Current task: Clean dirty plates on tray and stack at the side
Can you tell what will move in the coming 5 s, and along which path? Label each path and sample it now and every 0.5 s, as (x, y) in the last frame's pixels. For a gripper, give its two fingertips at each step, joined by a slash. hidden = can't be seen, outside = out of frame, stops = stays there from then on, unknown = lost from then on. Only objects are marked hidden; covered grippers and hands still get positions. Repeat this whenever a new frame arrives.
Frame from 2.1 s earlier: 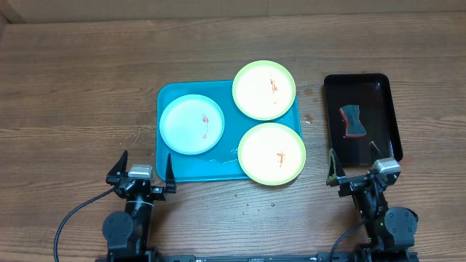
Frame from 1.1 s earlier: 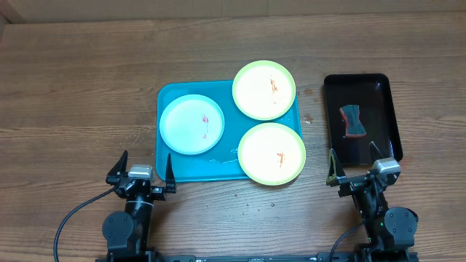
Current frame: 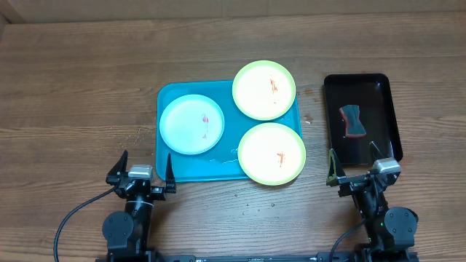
robot's left gripper: (128, 152)/(168, 154) (129, 153)/(169, 154) (132, 144)/(173, 150) (133, 125)/(171, 125) (147, 117)/(179, 109) (150, 122)/(171, 116) (155, 129)/(169, 126) (163, 132)/(168, 131) (166, 127)/(166, 127) stops
robot's right gripper: (330, 151)/(368, 144) (327, 153)/(365, 144) (323, 143)/(361, 132) (324, 103)/(362, 98) (320, 95)/(356, 93) (336, 102)/(362, 106) (337, 105)/(363, 109) (338, 106)/(364, 111) (348, 105)/(371, 110) (353, 116)/(373, 120) (351, 117)/(361, 118)

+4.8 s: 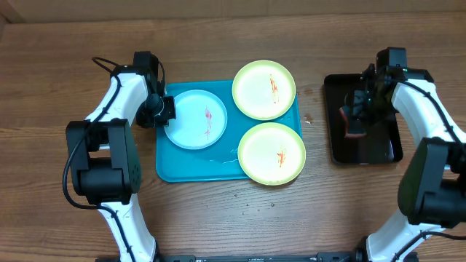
light blue plate: (195, 119) (195, 119) (195, 119) (196, 119) (202, 123) (203, 125) (203, 125) (202, 122) (202, 119) (201, 125) (202, 130)
green and red sponge: (352, 121) (352, 121) (352, 123) (309, 89) (243, 97) (224, 115) (222, 124) (222, 118) (223, 112) (207, 120) (199, 123)
robot's left gripper: (166, 125)/(166, 125) (166, 125)/(166, 125) (166, 125)/(166, 125) (166, 125)/(167, 125) (173, 132)/(173, 132) (173, 132)/(173, 132) (176, 130)/(176, 130) (180, 129)/(180, 129) (173, 132)/(173, 132) stops
robot's right gripper: (352, 115)/(365, 116) (348, 120)/(357, 121) (351, 127)/(352, 127) (311, 83)/(311, 83) (232, 98)/(232, 98) (220, 118)/(220, 118) (220, 125)/(220, 125) (201, 146)/(201, 146) (225, 111)/(225, 111) (207, 118)/(207, 118) (200, 120)/(200, 120)

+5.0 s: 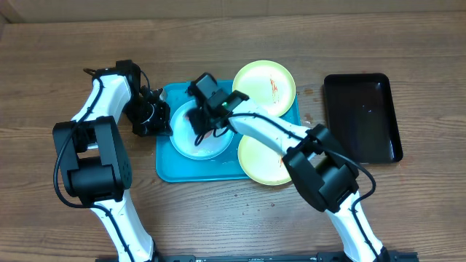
light blue plate: (202, 130) (204, 127) (202, 140) (203, 133) (201, 123) (196, 110) (191, 97) (181, 87) (170, 77) (173, 92) (176, 88)
green and red sponge: (199, 123) (216, 107) (202, 132) (217, 114) (234, 102) (252, 95) (269, 87) stops
robot's left gripper: (172, 134)/(172, 134) (173, 132)/(173, 132) (173, 132)/(173, 132) (172, 130)/(172, 130) (178, 133)/(185, 133) (184, 134)/(184, 134) (157, 94)/(158, 94) (125, 81)/(125, 81) (135, 90)/(135, 90) (145, 107)/(145, 107) (147, 99)/(147, 99)
robot's right gripper: (200, 120)/(200, 120) (218, 105)/(218, 105) (202, 139)/(202, 139) (216, 125)/(216, 125) (252, 83)/(252, 83) (264, 82)/(264, 82) (266, 82)/(266, 82) stops

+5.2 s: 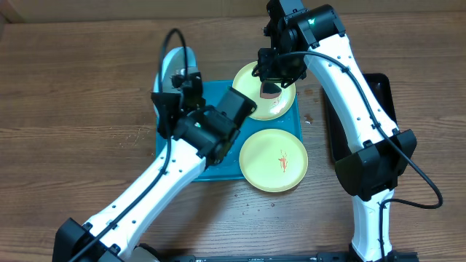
light blue plate: (177, 86) (176, 95) (175, 105) (110, 112) (104, 129) (112, 136) stops
robot's left gripper: (153, 96)/(153, 96) (156, 95)/(156, 95) (146, 111)/(146, 111) (75, 139)/(75, 139) (81, 152)/(81, 152) (89, 159)/(89, 158) (94, 167)/(103, 156) (113, 113)/(129, 104) (223, 126)/(237, 124) (234, 150)/(247, 148) (240, 158)/(247, 157)

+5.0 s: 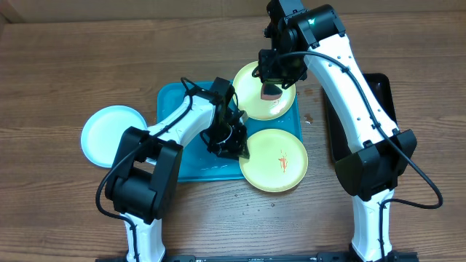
yellow plate: (274, 160) (274, 161) (222, 143) (215, 138) (223, 135) (219, 127) (213, 129) (211, 132) stops
green and red sponge: (271, 87) (271, 87) (269, 84) (266, 91) (262, 94) (234, 114) (230, 127) (222, 131) (216, 135) (224, 130) (216, 146)
robot's left gripper: (240, 158)/(247, 157) (240, 160)/(240, 160) (189, 146)/(189, 146) (178, 146)/(191, 144) (193, 139)/(193, 139) (187, 134)/(187, 134) (185, 136)/(185, 136) (181, 138)/(182, 138) stops
robot's right gripper: (269, 82)/(269, 82) (269, 82)/(269, 82) (266, 78)/(267, 78) (263, 89)/(263, 89) (259, 91)/(259, 91) (231, 118)/(231, 118) (229, 124)/(229, 124) (218, 131)/(218, 131) (215, 135)/(215, 135) (224, 126)/(224, 126) (215, 149)/(215, 149)

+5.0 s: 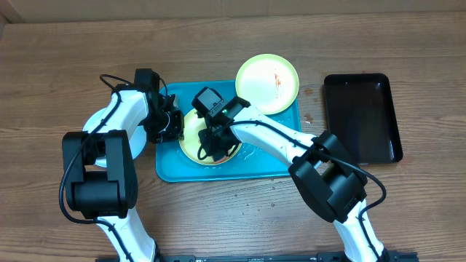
yellow plate: (210, 134) (211, 133) (211, 135) (211, 133) (208, 131) (203, 131) (176, 117) (168, 106) (168, 92) (158, 84) (154, 76)
green and red sponge: (216, 146) (219, 131) (221, 139) (225, 137) (224, 123) (217, 111) (246, 78) (255, 70) stops
robot's left gripper: (181, 139)/(182, 139) (182, 139)/(182, 139) (181, 139)/(182, 139) (182, 139)/(182, 139) (182, 139)/(182, 139) (176, 134)/(176, 134) (141, 121)/(141, 121) (135, 108)/(135, 108) (142, 100)/(142, 100) (133, 96)/(133, 96) (131, 87)/(131, 87)
robot's right gripper: (215, 149)/(215, 149) (226, 124)/(226, 124) (213, 150)/(213, 150) (228, 132)/(228, 132) (210, 138)/(210, 138) (212, 122)/(212, 122) (252, 72)/(252, 72) (258, 71)/(258, 71) stops

